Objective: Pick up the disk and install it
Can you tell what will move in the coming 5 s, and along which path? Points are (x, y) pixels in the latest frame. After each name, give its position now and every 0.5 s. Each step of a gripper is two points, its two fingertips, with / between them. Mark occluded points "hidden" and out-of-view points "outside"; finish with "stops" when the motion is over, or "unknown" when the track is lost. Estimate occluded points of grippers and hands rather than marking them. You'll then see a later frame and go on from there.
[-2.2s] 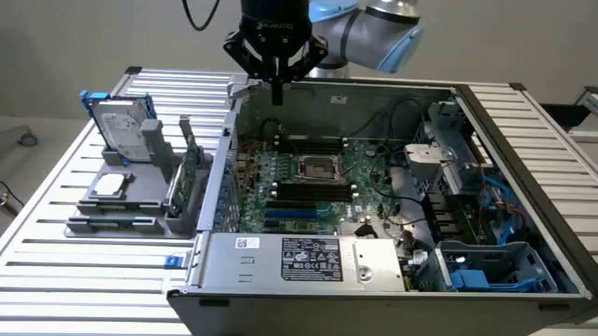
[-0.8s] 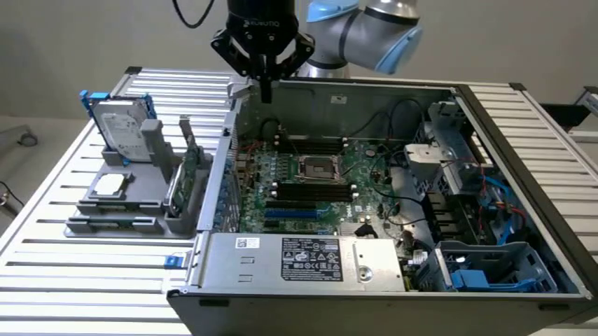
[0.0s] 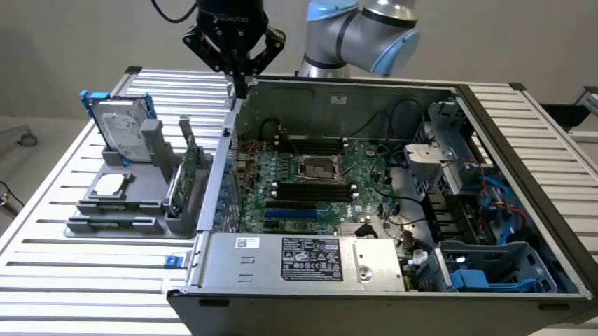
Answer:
gripper: (243, 96)/(243, 96) (228, 95)/(227, 95) (213, 93)/(212, 93) (198, 92)/(197, 92) (183, 91)/(183, 91) (169, 91)/(169, 91) (155, 89)/(155, 89) (142, 88)/(142, 88) (130, 86)/(130, 86) (125, 83)/(124, 83) (125, 81)/(125, 81)

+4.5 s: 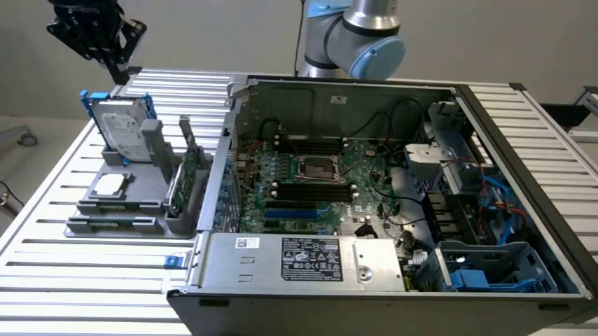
gripper: (125, 83)/(124, 83) (125, 81)/(125, 81) (124, 78)/(124, 78) (121, 75)/(121, 75) (117, 72)/(117, 72) (110, 70)/(110, 70) (103, 68)/(103, 68) (99, 67)/(98, 67) stops

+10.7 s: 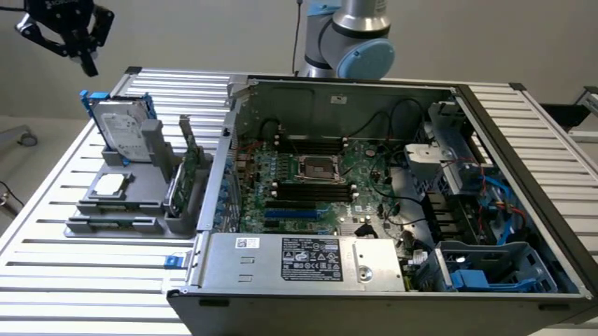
gripper: (93, 75)/(92, 75) (93, 77)/(93, 77) (94, 78)/(94, 78) (95, 80)/(95, 80) (95, 80)/(95, 81) (96, 81)/(96, 81) (96, 82)/(96, 82) (97, 83)/(97, 83) (97, 83)/(97, 83) (97, 83)/(96, 84) (100, 81)/(94, 89)

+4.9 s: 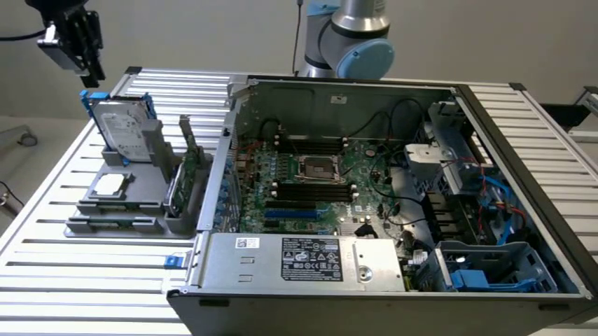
gripper: (99, 82)/(95, 87) (101, 82)/(94, 92) (102, 86)/(95, 96) (104, 88)/(96, 100) (105, 91)/(97, 104) (107, 95)/(99, 107) (108, 99)/(100, 111) (110, 103)/(102, 115) (111, 107)/(104, 119) stops

